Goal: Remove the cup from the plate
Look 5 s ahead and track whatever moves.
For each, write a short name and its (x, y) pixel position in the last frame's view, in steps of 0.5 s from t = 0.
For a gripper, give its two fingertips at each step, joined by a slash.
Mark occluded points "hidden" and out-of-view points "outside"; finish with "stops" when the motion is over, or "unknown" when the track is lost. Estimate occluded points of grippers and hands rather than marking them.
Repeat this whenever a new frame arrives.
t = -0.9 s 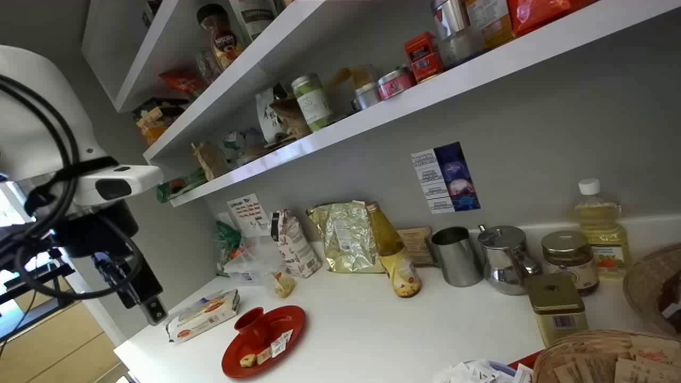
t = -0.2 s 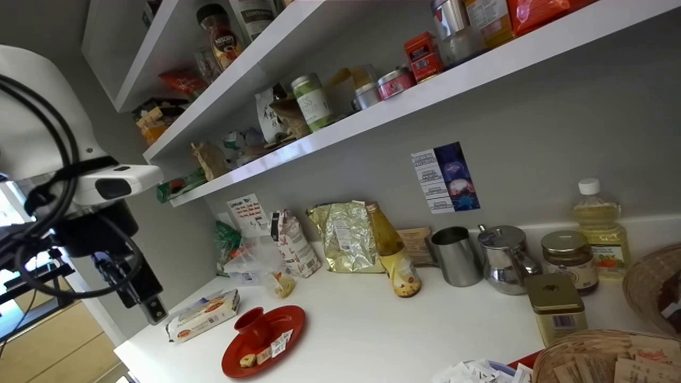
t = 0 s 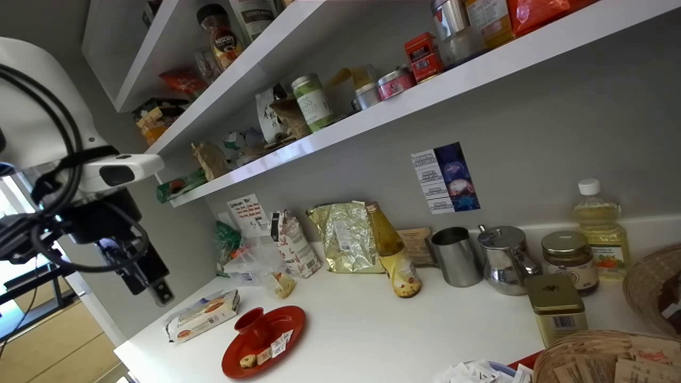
gripper: (168, 307)/(143, 296) (203, 242)/(175, 242) (221, 248)/(194, 252) (234, 254)/(210, 256) (255, 280)/(233, 279) (256, 303)/(234, 301) (261, 309)/(241, 307) (273, 317)/(255, 314) (277, 332)/(262, 329) (271, 335)/(267, 334) (271, 330)/(270, 330)

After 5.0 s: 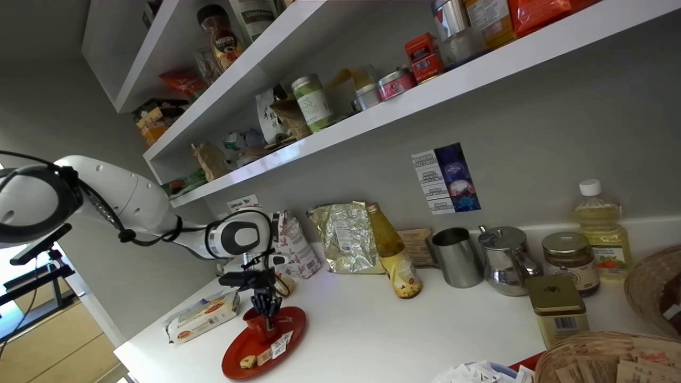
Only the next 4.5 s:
red cup: (262, 323) (268, 299) (285, 298) (301, 320) (298, 335) (297, 350) (296, 358) (295, 361) stops
gripper: (271, 330)/(270, 330) (279, 303)/(277, 303) (297, 307)/(295, 306) (314, 335)/(312, 334) (311, 349)/(309, 347) (307, 364)/(306, 362) (306, 372)/(305, 370) (304, 379)/(302, 377) stops

